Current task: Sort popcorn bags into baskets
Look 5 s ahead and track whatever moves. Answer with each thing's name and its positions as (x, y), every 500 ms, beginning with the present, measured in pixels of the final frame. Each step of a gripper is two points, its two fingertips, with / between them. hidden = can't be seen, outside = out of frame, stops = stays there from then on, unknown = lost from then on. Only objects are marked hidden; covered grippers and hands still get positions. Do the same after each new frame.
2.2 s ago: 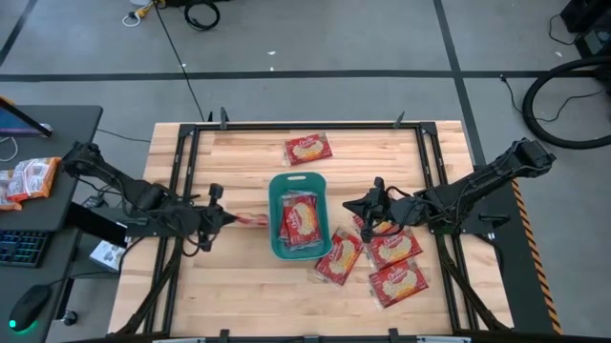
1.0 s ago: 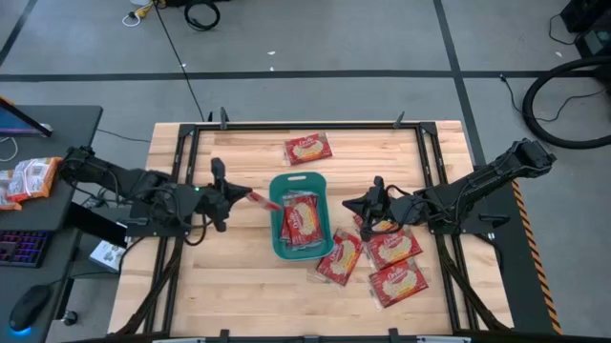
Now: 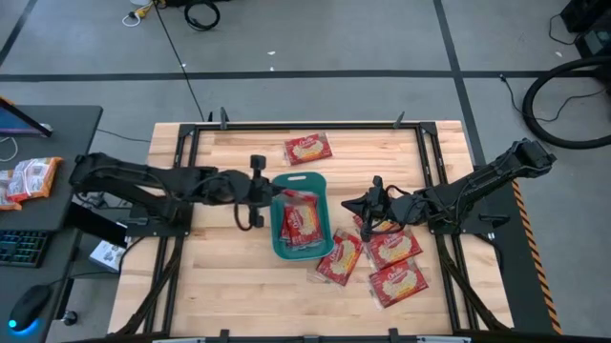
red popcorn bag: (297, 195) (301, 209) (304, 223) (306, 232) stops
robot's left gripper: (286, 189)/(286, 189) (294, 174)/(294, 175) (289, 197)/(289, 197) (291, 227)/(291, 228) (291, 243)/(291, 244) (292, 244)/(289, 249) (285, 221)/(283, 228) (270, 197)/(270, 202) (260, 192)/(260, 196) (259, 191)/(259, 195) (256, 178)/(257, 182)
robot's right gripper: (341, 204)/(342, 204) (341, 204)/(341, 204) (341, 205)/(341, 205) (341, 205)/(341, 205) (340, 205)/(341, 205) (340, 205)/(341, 205) (340, 203)/(340, 202) (346, 176)/(346, 175) (343, 190)/(343, 189) (362, 203)/(363, 201) (371, 212)/(369, 199)

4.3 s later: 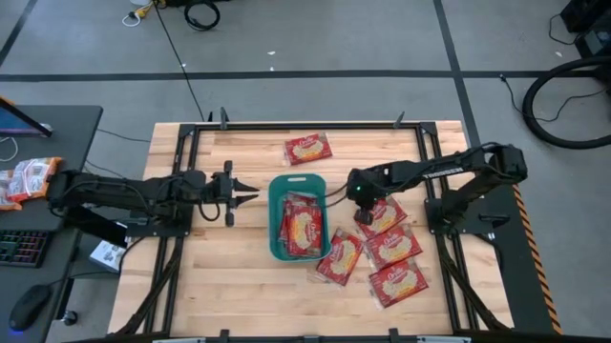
robot's left gripper: (259, 191)/(259, 195) (257, 180)/(258, 184) (256, 178)/(257, 183) (256, 178)/(257, 183) (256, 178)/(257, 183) (256, 180)/(257, 185) stops
robot's right gripper: (356, 204)/(356, 204) (368, 209)/(368, 199) (375, 212)/(372, 203) (373, 207)/(373, 206) (376, 201)/(376, 201) (373, 208)/(373, 205) (371, 224)/(371, 215) (379, 230)/(380, 216) (373, 221)/(378, 207) (381, 231)/(383, 217) (383, 233)/(384, 220)

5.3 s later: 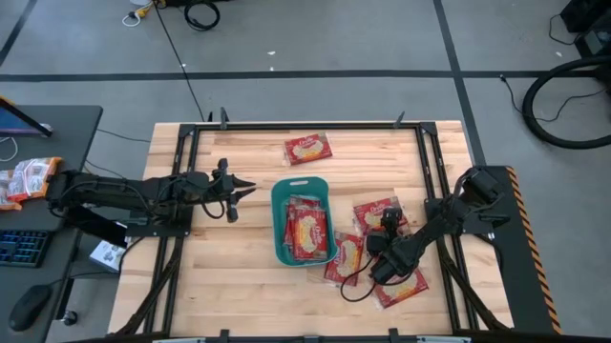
red popcorn bag: (378, 216) (378, 214) (376, 210) (361, 205) (341, 205) (317, 220) (302, 222) (293, 220) (286, 218) (286, 214) (301, 215)
robot's left gripper: (256, 185)/(256, 189) (256, 185)/(256, 189) (256, 184)/(256, 189) (256, 184)/(256, 189) (256, 184)/(257, 189) (271, 194)/(270, 204) (284, 200)/(282, 214) (286, 204)/(284, 218) (285, 210)/(285, 214) (285, 209)/(285, 211) (297, 211)/(297, 213)
robot's right gripper: (381, 232)/(382, 220) (380, 228)/(381, 222) (380, 220)/(380, 219) (367, 214)/(367, 214) (349, 216)/(349, 216) (327, 228)/(327, 227) (312, 229)/(312, 229) (301, 227)/(301, 227) (297, 225)/(297, 224) (306, 218)/(307, 207) (336, 213)/(339, 197)

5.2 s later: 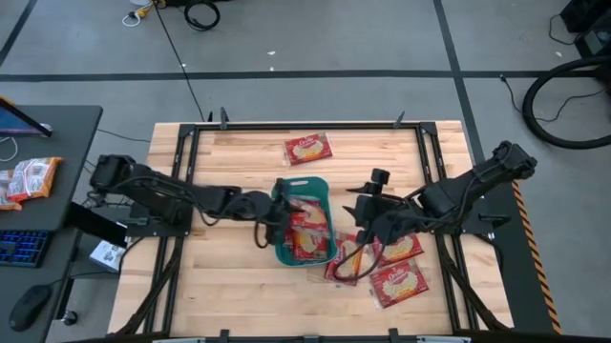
red popcorn bag: (307, 215) (316, 212) (319, 215) (316, 222) (312, 229) stops
red popcorn bag: (394, 247) (394, 247) (394, 247) (394, 247) (394, 247) (394, 247) (394, 247) (394, 246) (392, 232) (390, 211) (390, 211)
red popcorn bag: (398, 283) (398, 283) (398, 283) (398, 283) (398, 283) (398, 283) (398, 283) (398, 283) (398, 269) (396, 249) (395, 247)
robot's left gripper: (303, 212)/(303, 214) (309, 211)/(309, 213) (309, 212)/(309, 216) (310, 220)/(308, 234) (304, 214)/(301, 228) (296, 209)/(294, 224) (288, 207)/(287, 218) (271, 191)/(272, 202) stops
robot's right gripper: (343, 206)/(347, 191) (347, 207)/(351, 192) (346, 208)/(351, 192) (346, 208)/(351, 193) (346, 208)/(351, 193) (344, 222)/(346, 207) (360, 246)/(363, 232) (386, 278)/(388, 266) (388, 266)/(390, 253) (383, 232)/(385, 220) (391, 256)/(392, 244)

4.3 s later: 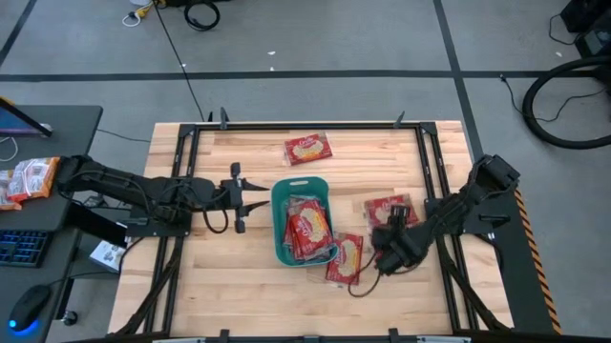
red popcorn bag: (396, 250) (396, 248) (395, 246) (394, 244) (394, 240) (393, 237) (382, 229) (367, 220) (352, 211) (334, 213) (316, 215)
robot's right gripper: (387, 235)/(389, 223) (388, 250)/(389, 237) (398, 261)/(398, 248) (402, 262)/(403, 250) (399, 258)/(400, 250) (400, 251)/(400, 251) (395, 240)/(395, 240) (391, 231)/(391, 231) (364, 217)/(364, 217) (344, 219)/(344, 219) (323, 222)/(323, 222)

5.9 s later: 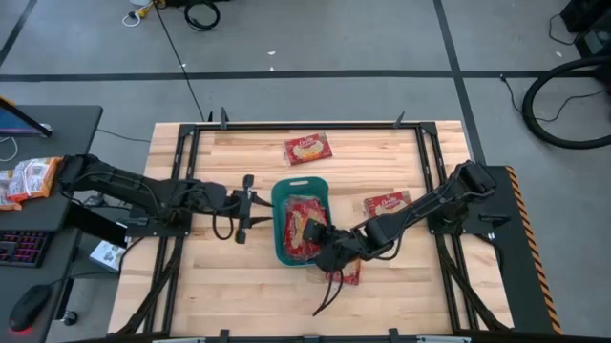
red popcorn bag: (303, 225) (299, 224) (290, 224) stops
robot's right gripper: (304, 230)/(304, 230) (318, 223)/(316, 221) (334, 215)/(329, 208) (360, 213)/(360, 203) (382, 227)/(384, 217) (393, 234)/(395, 225) (398, 230)/(399, 220) (394, 228)/(394, 218) (393, 225)/(393, 221) (384, 220)/(384, 220) (378, 219)/(378, 219)

